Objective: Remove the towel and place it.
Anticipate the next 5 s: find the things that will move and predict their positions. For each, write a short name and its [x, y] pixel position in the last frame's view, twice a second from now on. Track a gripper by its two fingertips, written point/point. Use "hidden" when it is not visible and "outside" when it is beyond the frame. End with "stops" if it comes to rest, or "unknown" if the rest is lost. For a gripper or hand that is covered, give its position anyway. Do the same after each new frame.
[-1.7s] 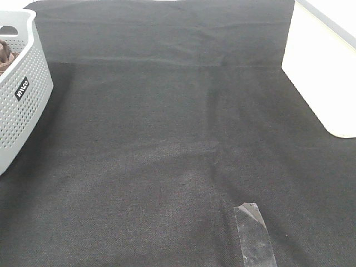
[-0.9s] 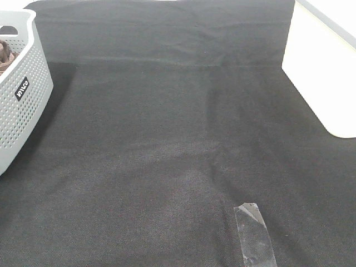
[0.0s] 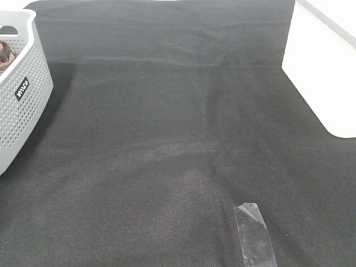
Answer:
brown towel: [6, 57] [6, 57] [6, 57] [6, 57] [5, 54] [5, 50] [48, 43] [79, 53] [88, 58] [93, 58] [98, 58]
right gripper: outside outside outside outside outside outside [288, 70]/[317, 33] [258, 76]/[280, 46] [217, 83]/[236, 57] [178, 88]/[195, 65] [139, 93]/[154, 73]

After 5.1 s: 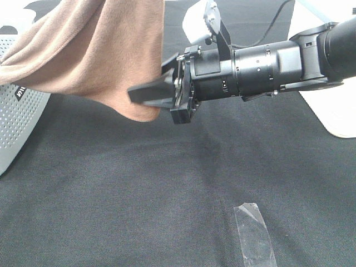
brown towel: [99, 58] [102, 50] [104, 39] [173, 77] [191, 63] [180, 54] [164, 51] [161, 44] [179, 38] [190, 39] [194, 41]
right gripper: [128, 95]/[144, 75] [146, 70]/[148, 67] [167, 44]/[169, 40] outside outside outside outside outside outside outside outside

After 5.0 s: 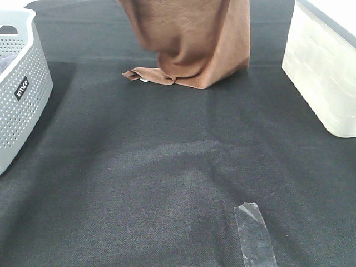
brown towel: [194, 41] [176, 47] [159, 52] [174, 73] [178, 116] [176, 150] [172, 181] [179, 192] stops
left gripper: outside outside [41, 16]/[47, 13] [10, 75]/[14, 70] outside outside outside outside outside outside [25, 266]/[31, 266]
right gripper: outside outside [269, 3]/[273, 4] [286, 47]/[290, 52] [309, 109]/[315, 118] [322, 171]/[328, 181] [325, 238]/[332, 249] [345, 266]/[350, 266] [331, 266]/[335, 266] [307, 266]/[312, 266] [300, 266]/[306, 266]

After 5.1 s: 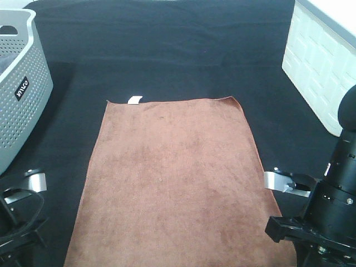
left gripper: [25, 266]/[31, 266] [31, 266]/[54, 266] [14, 266]/[83, 266] [30, 238]/[103, 242] [42, 132]/[100, 144] [41, 100]/[87, 107] [55, 96]/[94, 100] [76, 106]/[111, 108] [83, 114]/[117, 114] [84, 115]/[118, 115] [97, 115]/[128, 115]
right gripper: [299, 266]/[305, 266] [295, 266]/[314, 266] [281, 266]/[342, 266] [280, 233]/[348, 237] [291, 131]/[354, 128] [264, 95]/[316, 89] [247, 95]/[291, 88] [236, 113]/[273, 107] [229, 112]/[264, 109] [226, 111]/[261, 109] [219, 107]/[252, 108]

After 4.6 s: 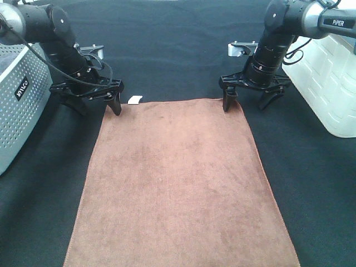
brown towel: [178, 190] [178, 190] [178, 190] [178, 190] [178, 190] [179, 188] [179, 173] [180, 166] [179, 157] [178, 160] [178, 167]
left gripper: [84, 115]/[118, 115] [100, 115]/[131, 114] [110, 116]/[138, 114] [111, 116]/[137, 114] [122, 117]/[125, 117] [123, 98]/[126, 98] [122, 64]/[126, 64] [123, 45]/[126, 44] [121, 37]/[125, 36] [122, 47]/[125, 46] [123, 64]/[126, 63]
right gripper: [226, 111]/[261, 109] [218, 106]/[249, 107] [212, 104]/[240, 106] [211, 107]/[233, 105] [225, 109]/[228, 108] [222, 94]/[224, 93] [225, 60]/[228, 59] [225, 44]/[227, 44] [228, 37]/[231, 37] [227, 47]/[230, 47] [224, 63]/[227, 63]

